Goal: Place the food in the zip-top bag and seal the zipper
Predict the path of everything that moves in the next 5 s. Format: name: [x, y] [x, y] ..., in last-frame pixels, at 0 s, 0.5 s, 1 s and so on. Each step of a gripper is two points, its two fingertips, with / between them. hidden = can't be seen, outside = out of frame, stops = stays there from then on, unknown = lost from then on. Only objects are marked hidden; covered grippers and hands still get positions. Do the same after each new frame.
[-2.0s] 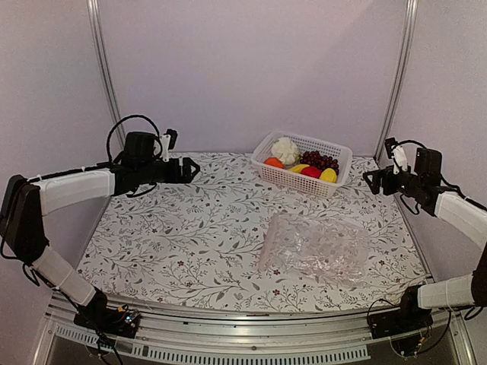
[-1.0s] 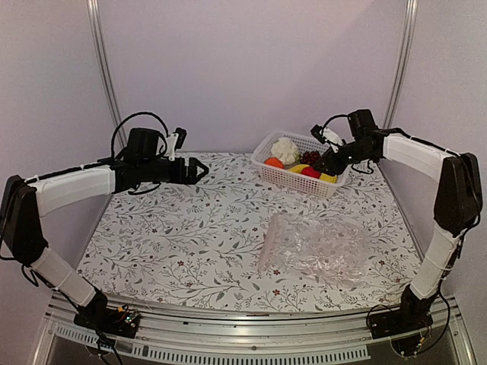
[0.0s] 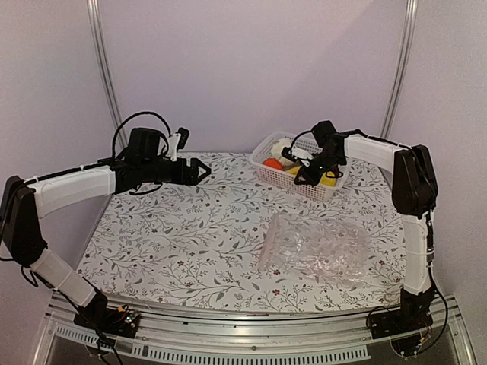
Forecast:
white plastic basket: [300, 167] [309, 180] [312, 184] stops
clear zip-top bag: [314, 248] [314, 248] [314, 248] [316, 248] [321, 248] [322, 248] [323, 248] [326, 248] [326, 247] [240, 207] [206, 193]
red bell pepper: [309, 177] [319, 194] [322, 197] stops
white cauliflower: [284, 152] [290, 167] stops
orange fruit: [272, 166] [279, 185] [281, 189] stops
yellow corn cob: [295, 172] [305, 188] [307, 192] stops
yellow lemon: [328, 179] [339, 195] [341, 198] stops
dark red grapes: [318, 164] [327, 177] [329, 180] stops
robot's left gripper: [190, 170]/[210, 172] [217, 191]/[233, 196] [246, 236]/[257, 236] [259, 245]/[264, 242] [272, 242]/[274, 241] [272, 237]/[275, 234] [276, 237]/[281, 233] [280, 241]/[284, 238] [283, 241]/[283, 241] [201, 194]/[201, 194] [196, 193]/[196, 193]
robot's right gripper: [297, 183]/[298, 181] [313, 208]/[315, 202] [321, 207]/[325, 196] [322, 212]/[327, 201] [322, 211]/[326, 201] [320, 214]/[324, 204] [320, 213]/[323, 204] [320, 215]/[323, 205] [320, 215]/[324, 206] [331, 195]/[336, 185] [331, 199]/[336, 190]

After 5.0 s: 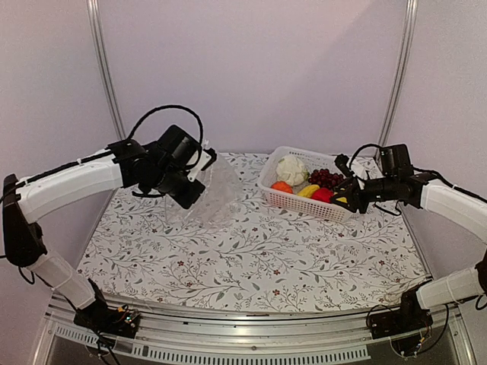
clear zip-top bag: [205, 193] [228, 205] [253, 185] [269, 179] [274, 177] [274, 175] [275, 174] [277, 173] [274, 172] [262, 169] [230, 160]
robot's left gripper: [196, 193]/[196, 193] [242, 224]/[242, 224] [277, 191]/[277, 191] [293, 187]/[293, 187] [290, 189]/[300, 193] [277, 185]/[293, 191] [283, 175]/[300, 181] [276, 150]/[300, 154] [273, 162]/[279, 164] [253, 154]/[253, 154] [207, 141]/[207, 141]
robot's right gripper: [331, 199]/[336, 190] [328, 203]/[333, 195] [303, 177]/[305, 171] [295, 167]/[298, 165] [295, 167]/[295, 167] [298, 162]/[298, 162] [300, 160]/[300, 160] [302, 159]/[302, 159] [302, 162]/[302, 162] [304, 171]/[306, 170] [313, 170]/[314, 165]

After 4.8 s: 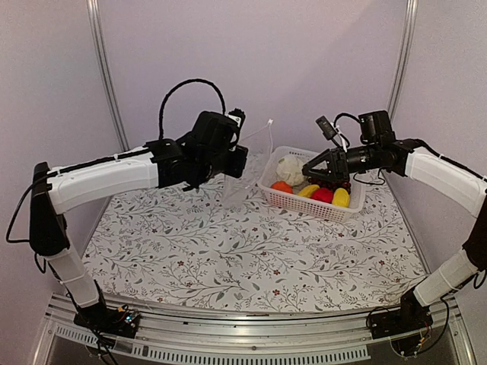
clear zip-top bag: [242, 165] [214, 156] [223, 188] [223, 186] [222, 184] [222, 184] [225, 184] [230, 183] [241, 177] [250, 175] [244, 185]
red bell pepper: [322, 198] [322, 198] [322, 198] [322, 198] [322, 197] [323, 195] [323, 181] [319, 170] [297, 171] [280, 171] [273, 173]
robot's left gripper: [235, 152]/[235, 152] [211, 142]/[211, 142] [231, 176]/[231, 176] [228, 170]/[228, 170] [229, 171]/[229, 171] [229, 171]/[229, 171] [229, 171]/[229, 171] [237, 172]/[237, 172] [256, 163]/[256, 163] [265, 157]/[265, 157] [262, 162]/[262, 162]
robot's right gripper: [304, 172]/[305, 169] [321, 164]/[326, 159] [320, 170]/[328, 164] [315, 178]/[326, 173] [312, 194]/[329, 187] [313, 199]/[327, 194] [316, 182]/[330, 176] [322, 168]/[329, 158] [297, 169]/[295, 152] [280, 170]/[277, 160] [272, 170]/[276, 164]

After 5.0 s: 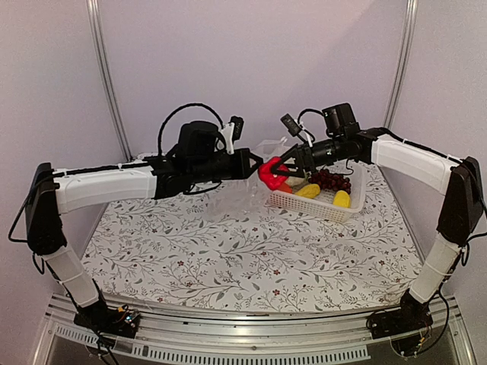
clear zip-top bag: [243, 185] [245, 181] [233, 179] [219, 177] [188, 168] [164, 172] [172, 176] [181, 180] [192, 184] [217, 183] [233, 181]
red bell pepper: [273, 173] [275, 169] [243, 231] [212, 290] [208, 294] [208, 294] [217, 255] [227, 215] [236, 176] [238, 162] [240, 150]
robot's left gripper: [262, 162]/[262, 162] [265, 165]/[265, 165] [247, 170]/[247, 170] [229, 165]/[229, 165] [196, 152]/[196, 152] [175, 160]/[175, 160] [172, 153]/[172, 153] [178, 158]/[178, 158] [214, 172]/[214, 172] [243, 156]/[243, 156] [246, 154]/[246, 154]
robot's right gripper: [272, 170]/[275, 165] [269, 164]/[282, 156] [286, 158]/[297, 143] [285, 200]/[289, 180] [238, 283]/[224, 250] [207, 291]/[198, 261] [210, 304]/[202, 279] [212, 251]/[213, 231] [237, 184]/[241, 165] [243, 169]/[245, 149] [241, 158]/[243, 139]

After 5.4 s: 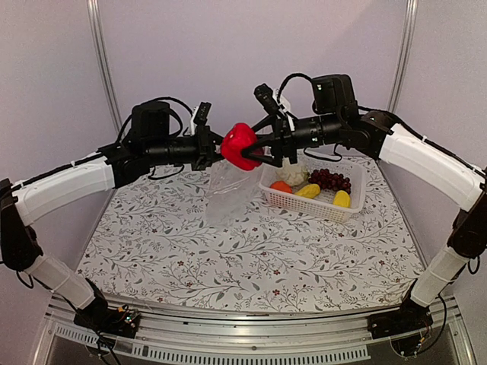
clear zip-top bag: [232, 182] [227, 181] [204, 174] [198, 175] [206, 185] [216, 191] [221, 192] [226, 193] [232, 194] [234, 193] [223, 179]
red bell pepper: [242, 146] [237, 148] [234, 159] [229, 163] [205, 196] [195, 217] [198, 219] [204, 219] [213, 221] [216, 222] [211, 211]
robot's left gripper: [239, 148]/[239, 148] [227, 149]/[227, 149] [224, 149]/[224, 149] [220, 152]/[221, 152] [220, 155]/[221, 155] [226, 164]/[226, 164] [230, 164]/[231, 164] [234, 164]/[240, 164] [231, 175]/[243, 179] [226, 172]/[228, 172] [213, 153]/[213, 153]
robot's right gripper: [243, 153]/[247, 136] [240, 156]/[247, 140] [236, 177]/[246, 162] [232, 176]/[243, 162] [225, 178]/[241, 161] [252, 166]/[264, 152] [249, 171]/[256, 167] [257, 176]/[257, 176] [262, 171]/[262, 171] [262, 167]/[262, 167] [270, 156]/[273, 153]

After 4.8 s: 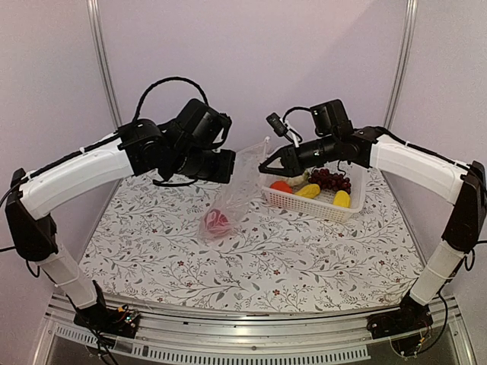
clear zip-top bag: [234, 191] [206, 161] [220, 178] [219, 179] [214, 174] stops
red bell pepper: [216, 221] [203, 196] [198, 194] [193, 192] [190, 191] stops
robot's left gripper: [228, 168]/[228, 168] [196, 132]/[196, 132] [224, 165]/[224, 165] [216, 164]/[216, 164] [209, 157]/[209, 157] [209, 157]/[209, 157] [211, 157]/[211, 157] [214, 159]/[214, 159] [215, 158]/[215, 158] [218, 163]/[218, 163] [221, 154]/[222, 154]
robot's right gripper: [261, 169]/[263, 168] [318, 134]/[325, 130] [325, 159]/[340, 150] [314, 168]/[325, 159] [286, 179]/[295, 173] [278, 194]/[286, 188] [284, 191]/[288, 188] [286, 173]/[294, 165] [279, 191]/[288, 184] [277, 189]/[281, 186] [281, 180]/[287, 175]

